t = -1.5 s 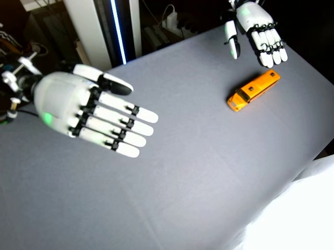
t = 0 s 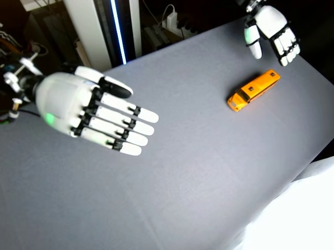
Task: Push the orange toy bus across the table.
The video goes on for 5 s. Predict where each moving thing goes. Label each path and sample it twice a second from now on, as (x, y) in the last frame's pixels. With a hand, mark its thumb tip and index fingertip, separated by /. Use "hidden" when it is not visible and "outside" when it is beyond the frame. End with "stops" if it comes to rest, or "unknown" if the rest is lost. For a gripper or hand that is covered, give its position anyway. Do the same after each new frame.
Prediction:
orange toy bus: (254, 91) (254, 91) (252, 92) (248, 94) (244, 97) (231, 106) (217, 115) (207, 122) (199, 128) (196, 130) (195, 130)
left robot hand: (130, 94)/(157, 118) (132, 93)/(158, 119) (132, 94)/(158, 119) (132, 94)/(158, 119) (132, 94)/(158, 119) (131, 95)/(158, 119) (132, 95)/(158, 119) (131, 95)/(158, 119) (130, 86)/(157, 109) (130, 81)/(157, 101) (129, 78)/(156, 99)
right robot hand: (258, 57)/(284, 65) (254, 61)/(279, 68) (250, 65)/(273, 72) (245, 67)/(268, 75) (240, 69)/(264, 77) (232, 72)/(255, 85) (230, 73)/(253, 86) (233, 68)/(257, 82) (241, 42)/(275, 57) (237, 43)/(271, 59) (226, 62)/(254, 80)

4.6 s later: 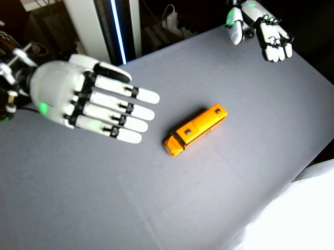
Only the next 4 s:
orange toy bus: (195, 130) (195, 130) (192, 133) (189, 135) (185, 138) (180, 141) (177, 143) (171, 147) (165, 151)
right robot hand: (236, 43)/(270, 59) (223, 67)/(249, 85) (210, 76)/(231, 98) (199, 84)/(216, 108) (198, 86)/(216, 110) (198, 88)/(216, 112) (192, 91)/(209, 116) (192, 89)/(211, 114) (196, 82)/(220, 107)

